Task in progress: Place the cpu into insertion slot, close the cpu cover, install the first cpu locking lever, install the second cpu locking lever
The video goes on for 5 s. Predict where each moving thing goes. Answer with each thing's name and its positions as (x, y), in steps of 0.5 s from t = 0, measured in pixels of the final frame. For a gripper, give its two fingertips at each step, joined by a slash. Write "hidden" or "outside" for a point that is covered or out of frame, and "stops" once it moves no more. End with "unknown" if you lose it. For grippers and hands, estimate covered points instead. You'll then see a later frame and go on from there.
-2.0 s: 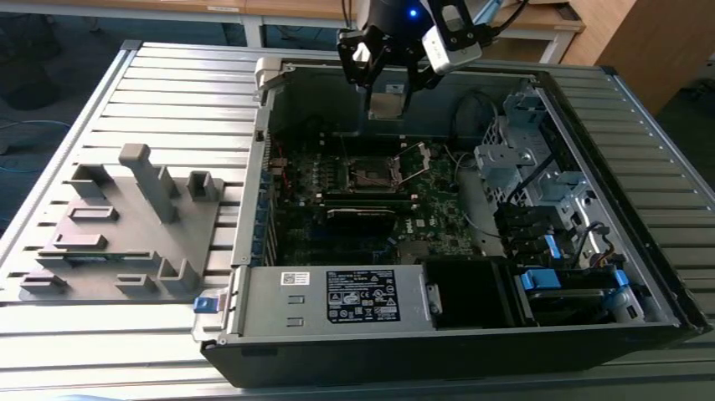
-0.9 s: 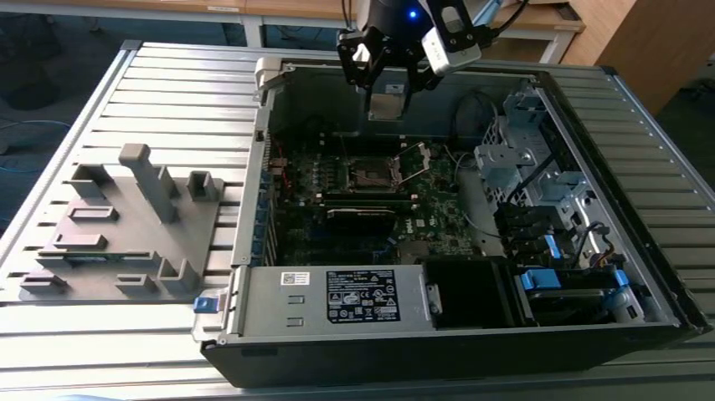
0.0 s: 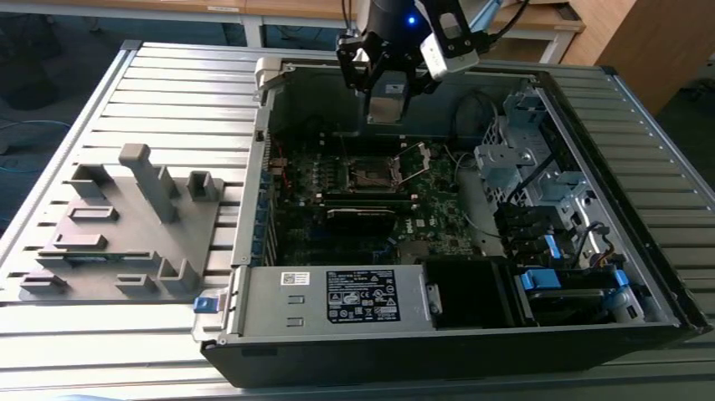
silver square CPU: (384, 110) (382, 116) (382, 121) (381, 124) (381, 125) (381, 124) (380, 124) (380, 124) (379, 127) (378, 132) (378, 135)
gripper: (400, 117)/(369, 116) (398, 121)/(368, 121) (397, 126)/(367, 125) (396, 130)/(366, 129) (396, 130)/(366, 129) (396, 129)/(366, 128) (395, 128)/(366, 127) (395, 128)/(366, 127) (395, 131)/(365, 130) (394, 136)/(365, 135) (394, 139)/(365, 138)

